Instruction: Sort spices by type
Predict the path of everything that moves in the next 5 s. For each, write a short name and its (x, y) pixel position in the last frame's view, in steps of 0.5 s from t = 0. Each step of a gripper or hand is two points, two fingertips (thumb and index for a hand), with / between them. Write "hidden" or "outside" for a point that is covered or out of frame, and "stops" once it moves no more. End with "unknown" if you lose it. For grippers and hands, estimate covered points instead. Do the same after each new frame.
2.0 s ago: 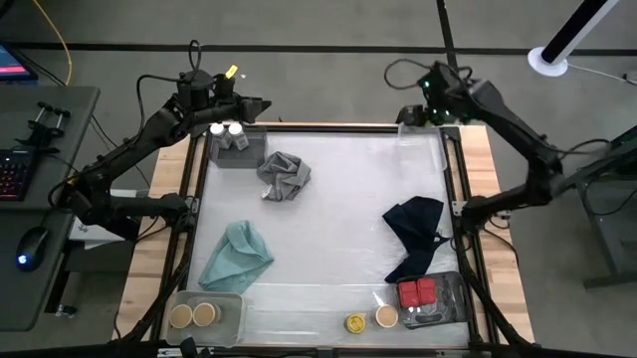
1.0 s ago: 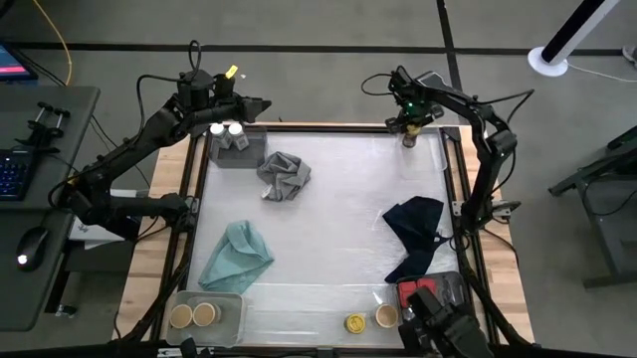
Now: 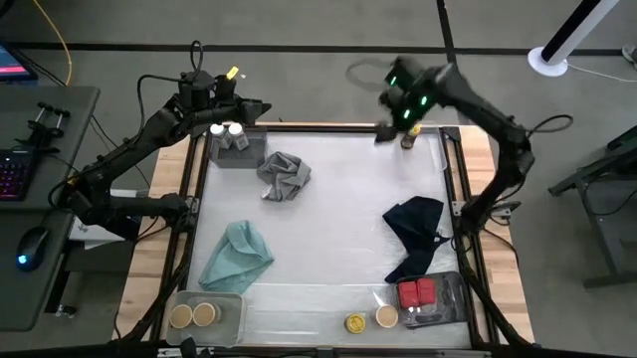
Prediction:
yellow-capped spice jar: (355, 323) (355, 323) (355, 323) hidden hidden hidden (426, 144) (430, 135) (423, 130) stops
robot's left gripper: (262, 102)/(271, 106) (263, 103)/(271, 107) (269, 111)/(276, 116) (267, 116)/(275, 121) stops
robot's right gripper: (376, 143)/(389, 134) (353, 263)/(352, 240) (356, 332)/(349, 307) (356, 335)/(349, 310) (355, 334)/(349, 310) (345, 261)/(344, 245) (401, 150)/(414, 141) (421, 133)/(435, 131) (419, 127)/(432, 127) stops

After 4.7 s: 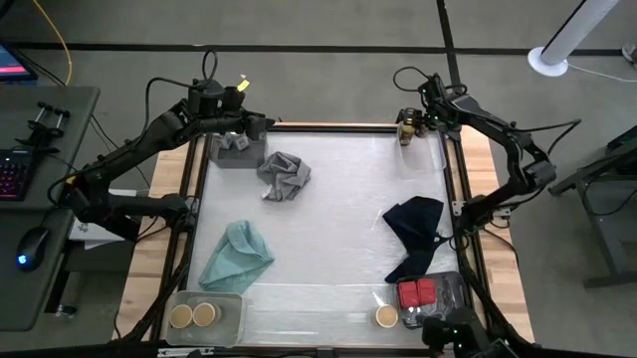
robot's left gripper: (266, 117)/(274, 122) (266, 117)/(274, 122) (266, 117)/(274, 122) (266, 117)/(274, 122) (266, 117)/(274, 122) (266, 117)/(274, 122) (266, 117)/(274, 122) (266, 117)/(274, 122) (266, 116)/(274, 122) (266, 116)/(274, 121) (283, 117)/(287, 127)
robot's right gripper: (416, 124)/(431, 126) (416, 129)/(431, 131) (416, 131)/(430, 133) (416, 130)/(430, 133) (416, 130)/(430, 133) (416, 130)/(430, 133) (416, 130)/(431, 133) (415, 130)/(432, 133) (413, 130)/(432, 133) (414, 112)/(432, 116) (378, 106)/(392, 106)

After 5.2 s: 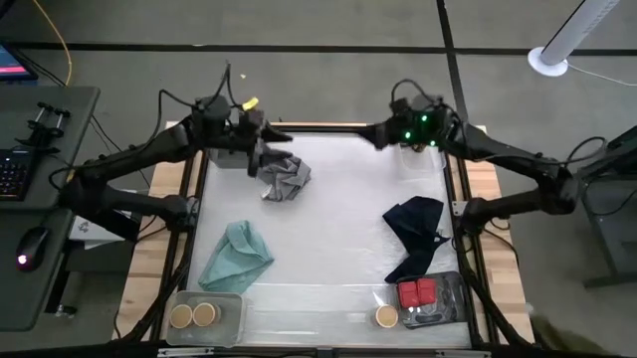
glass jar with wooden lid: (385, 316) (385, 316) (385, 316) hidden hidden hidden (290, 234) (290, 234) (290, 235) hidden hidden
robot's left gripper: (292, 138)/(292, 152) (298, 159)/(294, 175) (312, 182)/(315, 194) (324, 226)/(324, 226) (322, 232)/(322, 232) (291, 211)/(291, 211) (276, 196)/(276, 196) (286, 198)/(287, 207) (294, 211)/(294, 236) (292, 219)/(292, 244) (292, 225)/(293, 242)
robot's right gripper: (356, 129)/(366, 125) (356, 221)/(364, 214) (376, 297)/(376, 295) (384, 318)/(384, 318) (388, 319)/(388, 319) (350, 279)/(350, 279) (293, 239)/(293, 239) (348, 223)/(348, 223) (375, 251)/(375, 251) (378, 265)/(378, 265) (378, 265)/(378, 265)

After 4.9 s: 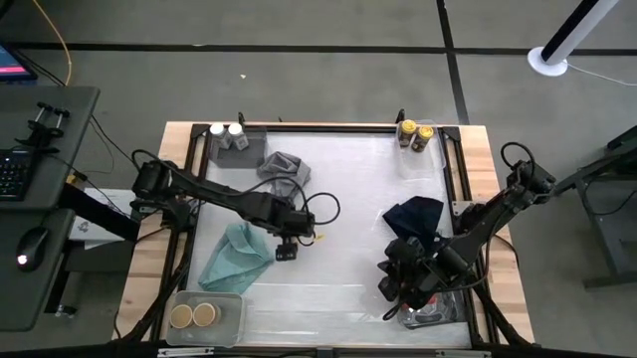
glass jar with wooden lid: hidden (272, 257) (233, 306) (221, 309) stops
robot's left gripper: (293, 223)/(294, 246) (278, 234)/(275, 251) (232, 291)/(228, 311) (220, 293)/(217, 311) (227, 297)/(221, 318) (228, 298)/(221, 325) (249, 201)/(255, 217) (270, 191)/(270, 192) (265, 193)/(265, 193) stops
robot's right gripper: (378, 265)/(378, 265) (377, 263)/(377, 263) (376, 260)/(376, 260) (376, 261)/(376, 261) (374, 257)/(374, 257) (375, 258)/(375, 258) (376, 240)/(376, 240) (379, 215)/(379, 215) (368, 220)/(368, 220) (370, 216)/(370, 216) (382, 192)/(382, 192)

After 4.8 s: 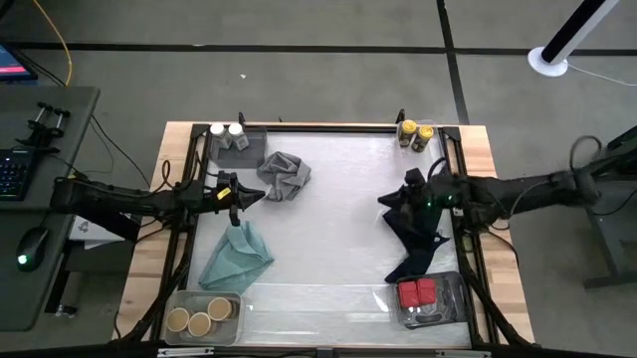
robot's left gripper: (265, 194)/(265, 194) (265, 195)/(265, 195) (265, 194)/(265, 194) (260, 201)/(260, 201) (256, 198)/(256, 198) (251, 194)/(251, 194) stops
robot's right gripper: (377, 200)/(377, 200) (391, 187)/(391, 187) (391, 202)/(391, 202) (390, 211)/(390, 211) (395, 206)/(395, 206) (400, 202)/(400, 202) stops

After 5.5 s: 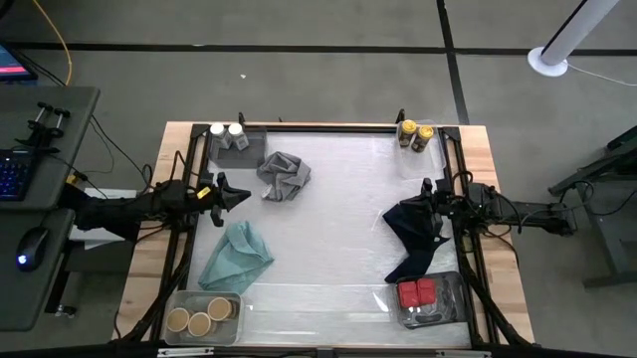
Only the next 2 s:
human hand: outside outside outside (50, 317)/(69, 310) (4, 244)/(29, 225)

